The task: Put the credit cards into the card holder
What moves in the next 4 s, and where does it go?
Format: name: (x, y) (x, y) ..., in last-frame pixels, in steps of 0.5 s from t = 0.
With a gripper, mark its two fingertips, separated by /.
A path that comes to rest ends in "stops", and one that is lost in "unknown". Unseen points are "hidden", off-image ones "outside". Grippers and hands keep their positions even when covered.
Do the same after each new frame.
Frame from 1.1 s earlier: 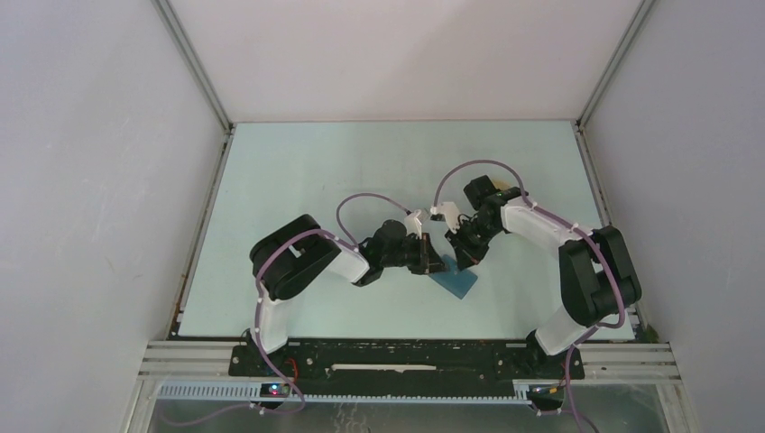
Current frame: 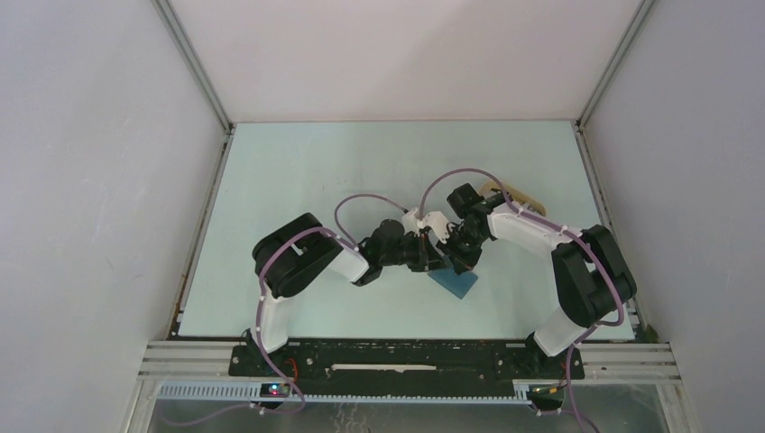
robot's left gripper: (449, 265)/(449, 265) (447, 266)/(447, 266) (442, 268)/(442, 268) (417, 252)/(424, 256) (359, 223)/(384, 238) (320, 227)/(346, 244) (305, 232)/(333, 249) stops
robot's right gripper: (457, 273)/(457, 273) (456, 274)/(456, 274) (456, 274)/(456, 273) (468, 255)/(481, 233) (502, 223)/(533, 204) stops

